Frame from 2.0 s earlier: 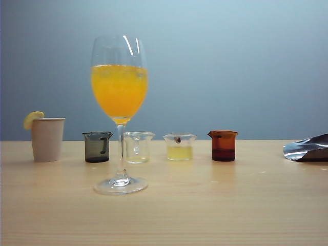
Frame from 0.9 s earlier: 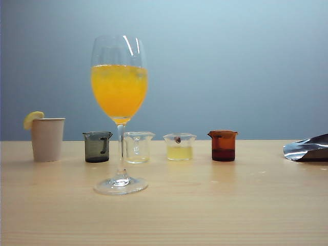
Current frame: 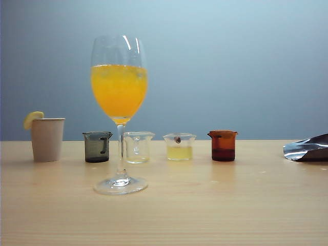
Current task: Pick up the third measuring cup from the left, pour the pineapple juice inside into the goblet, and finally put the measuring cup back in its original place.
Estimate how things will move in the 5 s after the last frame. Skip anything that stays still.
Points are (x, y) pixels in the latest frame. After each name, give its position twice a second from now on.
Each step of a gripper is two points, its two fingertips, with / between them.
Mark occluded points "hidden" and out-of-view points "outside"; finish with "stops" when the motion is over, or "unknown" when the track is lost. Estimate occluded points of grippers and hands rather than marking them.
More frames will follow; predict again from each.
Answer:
clear measuring cup with wooden handle: (179, 147) (179, 147) (179, 147) (179, 147) (179, 147) (179, 147) (178, 147) (176, 147) (180, 147) (178, 137) (177, 117)
robot's right gripper: outside (219, 53)/(221, 54) (192, 117)/(194, 117) (183, 144)/(185, 144) (161, 143)/(198, 146) (160, 148)/(194, 150) (161, 147)/(194, 149) (161, 151)/(194, 152) (168, 149)/(190, 151) (167, 148)/(189, 150) (164, 121)/(186, 123)

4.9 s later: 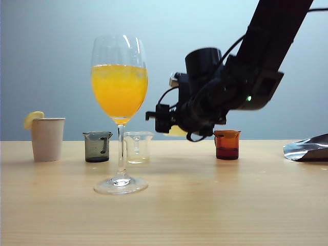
clear measuring cup with wooden handle: (176, 123) (181, 92) (183, 67) (181, 47) (170, 28) (170, 23) (166, 21) (163, 16) (161, 17) (157, 12) (156, 16)
robot's right gripper: (164, 127)/(185, 129) (165, 93)/(187, 95) (172, 74)/(196, 78) (163, 50)/(189, 56) (151, 29)/(180, 38) (150, 28)/(179, 36) (144, 28)/(172, 33) (145, 26)/(170, 24) (145, 28)/(168, 22) (142, 22)/(165, 17) (142, 31)/(163, 23)

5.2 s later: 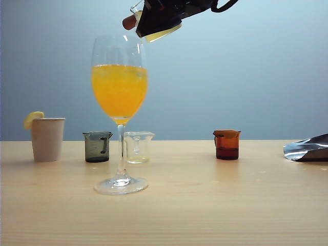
clear measuring cup with wooden handle: (156, 18) (154, 14) (152, 14) (151, 14) (151, 14) (148, 13) stops
robot's right gripper: (142, 31)/(162, 22) (142, 27)/(160, 13) (141, 27)/(156, 11) (142, 29)/(155, 10) (142, 29)/(155, 9) (140, 28)/(150, 6) (141, 29)/(150, 6) (142, 30)/(149, 5) (143, 30)/(148, 4) stops

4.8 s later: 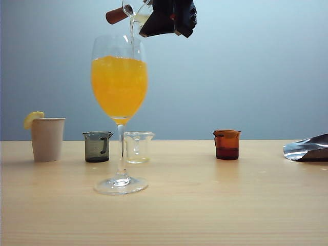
clear measuring cup with wooden handle: (148, 13) (147, 10) (145, 9) (145, 8) (145, 7) (145, 4) (156, 4) (174, 30) (179, 89) (183, 133) (185, 149)
robot's right gripper: (143, 31)/(147, 4) (142, 28)/outside (140, 27)/outside (143, 28)/outside (144, 28)/outside (145, 25)/outside (145, 17)/outside (170, 28)/(194, 26) (165, 98)/(188, 98) (169, 139)/(193, 139) (171, 151)/(194, 151)

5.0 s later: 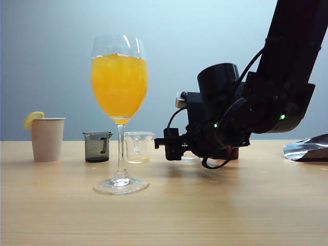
clear measuring cup with wooden handle: (186, 150) (183, 149) (174, 149) stops
robot's left gripper: outside outside outside outside outside outside outside outside outside (1, 70)/(1, 70) (11, 78)/(11, 78)
robot's right gripper: (171, 151)/(194, 151) (170, 151)/(192, 151) (158, 154)/(191, 155) (156, 155)/(189, 156) (165, 148)/(200, 150) (202, 122)/(203, 122) (246, 54)/(248, 55) outside outside (324, 84)/(326, 85) (324, 91)/(325, 91)

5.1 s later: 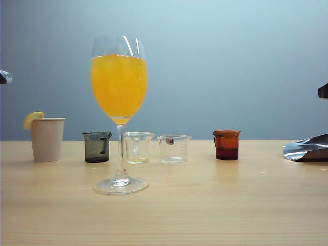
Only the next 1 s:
robot's left gripper: (11, 79)/(11, 79) (10, 83)/(10, 83) outside
robot's right gripper: (325, 91)/outside (327, 101)/outside outside

